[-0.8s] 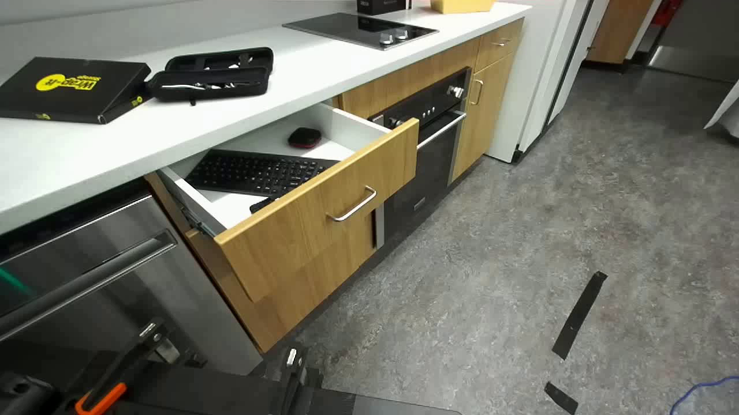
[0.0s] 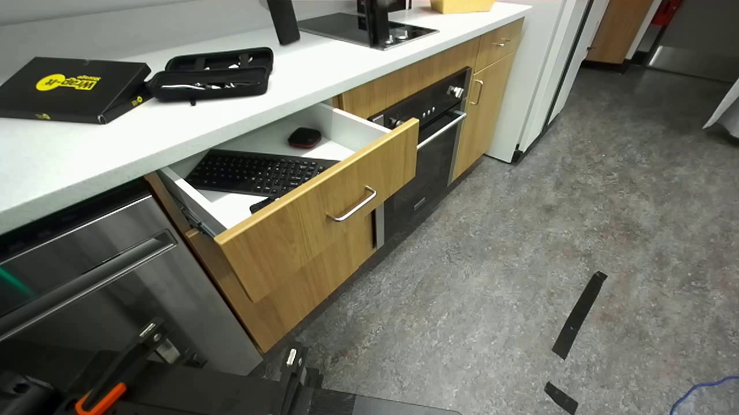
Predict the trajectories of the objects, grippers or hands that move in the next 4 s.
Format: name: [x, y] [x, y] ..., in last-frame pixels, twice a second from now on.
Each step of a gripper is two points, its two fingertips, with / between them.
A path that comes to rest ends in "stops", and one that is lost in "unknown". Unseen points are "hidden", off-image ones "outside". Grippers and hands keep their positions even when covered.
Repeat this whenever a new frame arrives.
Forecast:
wooden drawer with metal handle: [300, 194] [300, 194] [300, 194] [300, 194] [300, 194] [293, 189] [265, 173] [247, 162] [246, 161]
black robot gripper: [290, 41]/[379, 46] [320, 116]/[390, 129] [346, 166]/[401, 183] [365, 178]/[415, 195] [390, 193]/[426, 212] [381, 198]/[409, 221] [343, 183]/[369, 205] [321, 173]/[345, 194] [323, 174]/[346, 195]

